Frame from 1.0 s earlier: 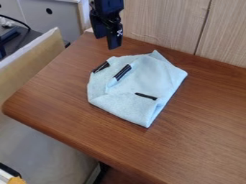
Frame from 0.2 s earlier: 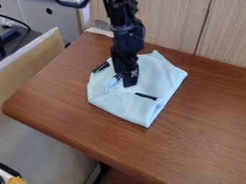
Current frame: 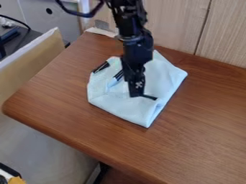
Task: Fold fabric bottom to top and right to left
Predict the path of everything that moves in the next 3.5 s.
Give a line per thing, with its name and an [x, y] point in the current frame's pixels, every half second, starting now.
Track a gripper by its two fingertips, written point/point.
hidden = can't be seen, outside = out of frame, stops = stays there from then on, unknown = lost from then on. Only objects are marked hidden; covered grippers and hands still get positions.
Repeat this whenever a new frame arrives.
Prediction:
light blue cloth with black tape strips: [136, 86] [136, 86] [136, 85] [135, 85] [132, 87] [128, 91] [125, 92] [123, 94]
black robot gripper: [136, 96]/[128, 81] [145, 104]/[143, 95] [146, 103]/[145, 98] [141, 98]/[140, 95] [126, 106]/[125, 103] [112, 120]/[110, 114] [104, 125]/[102, 117] [98, 129]/[96, 119]

